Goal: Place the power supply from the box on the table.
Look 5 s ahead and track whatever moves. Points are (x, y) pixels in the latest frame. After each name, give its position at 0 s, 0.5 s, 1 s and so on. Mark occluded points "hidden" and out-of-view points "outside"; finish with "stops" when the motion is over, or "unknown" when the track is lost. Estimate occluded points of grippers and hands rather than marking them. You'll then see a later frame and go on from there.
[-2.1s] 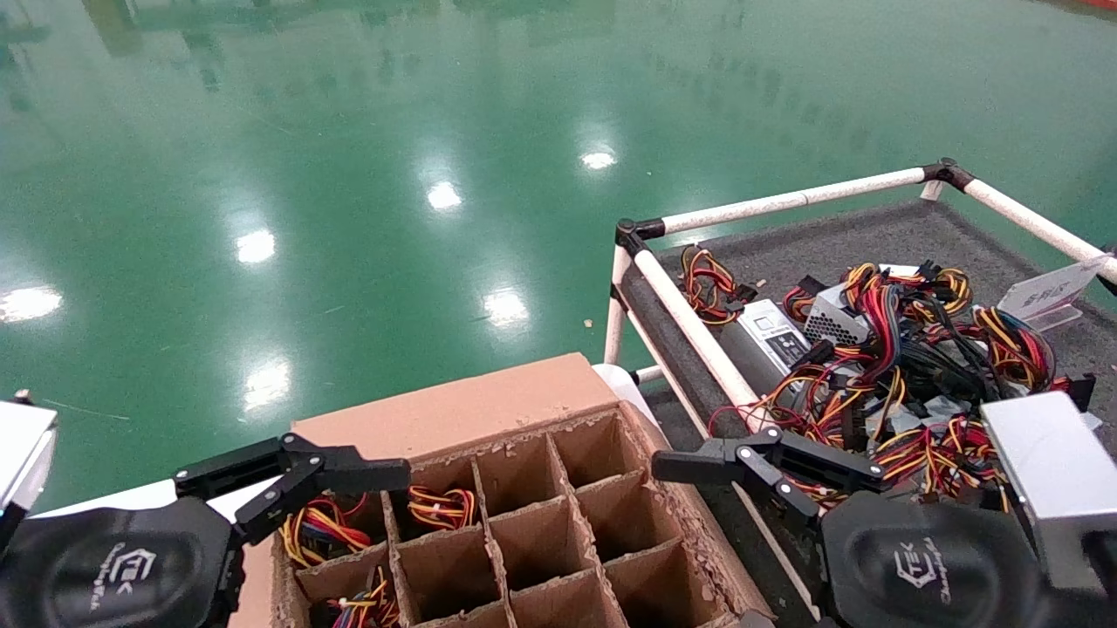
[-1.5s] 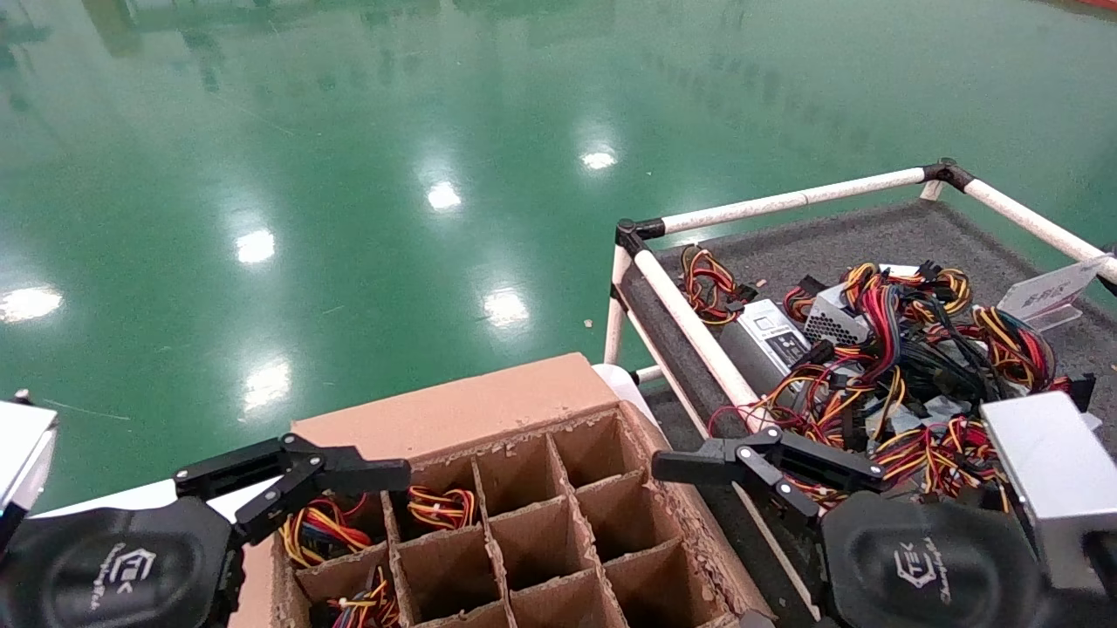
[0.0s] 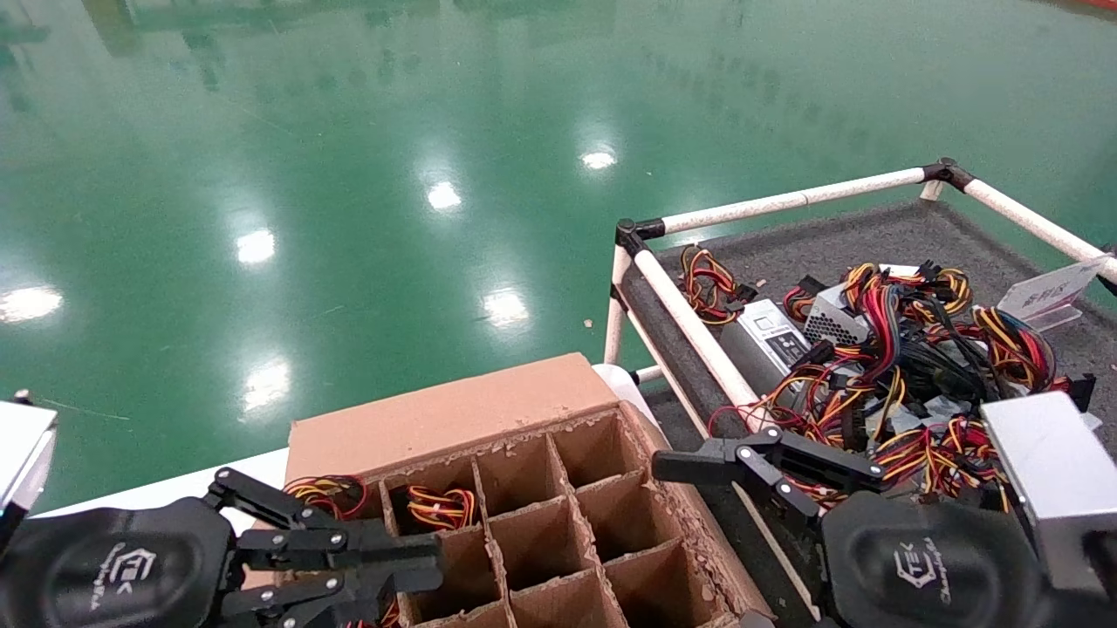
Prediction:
robot's left gripper: (299, 576) (299, 576) (299, 576) (291, 577) (272, 581) (263, 582) stops
robot's right gripper: (692, 592) (692, 592) (689, 595) (601, 617) (520, 577) (460, 532) (441, 524) (437, 525) (434, 523) (429, 536) (419, 513)

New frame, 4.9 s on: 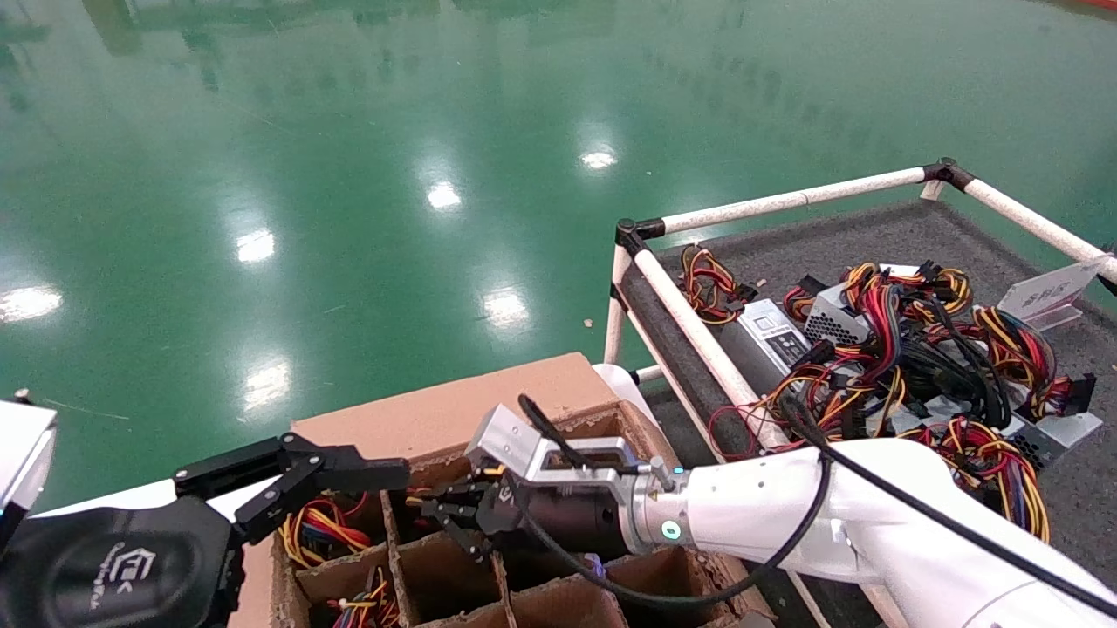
grey power supply with colored cables: (443, 529) (440, 520) (438, 475) (514, 318) (756, 211) (958, 292) (1079, 364) (1081, 422) (1081, 465) (1078, 480) (1071, 496)
robot's right gripper: (423, 523) (417, 477) (423, 377) (508, 150) outside outside outside outside outside outside outside

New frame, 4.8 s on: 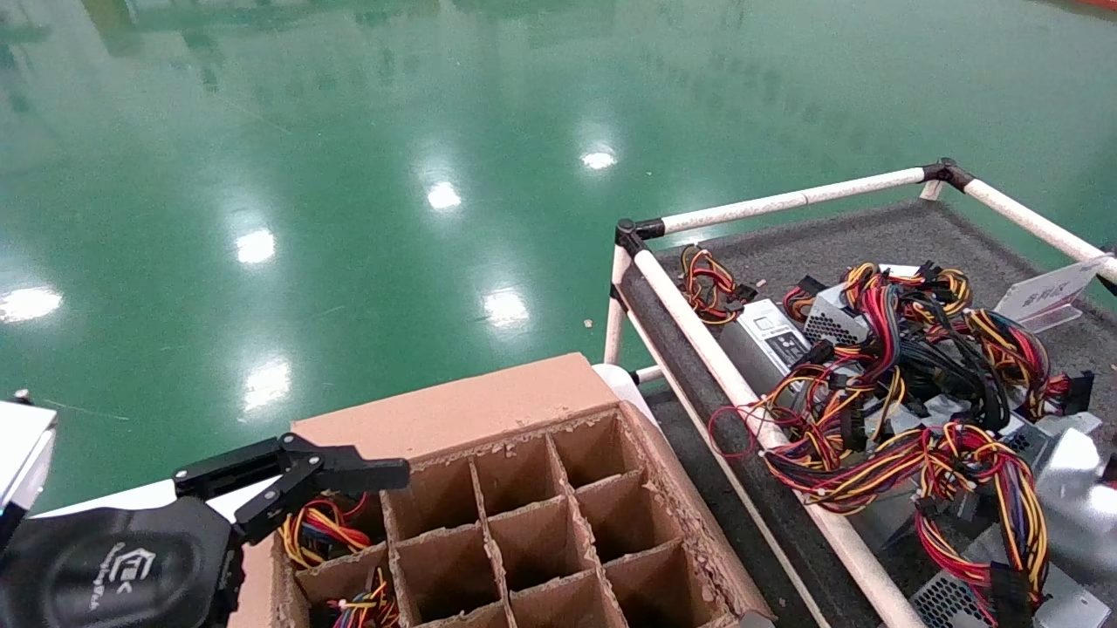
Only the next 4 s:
grey power supply with colored cables: (1075, 483) (1065, 516) stops
robot's right gripper: outside outside outside outside outside outside outside (990, 471) (859, 505)

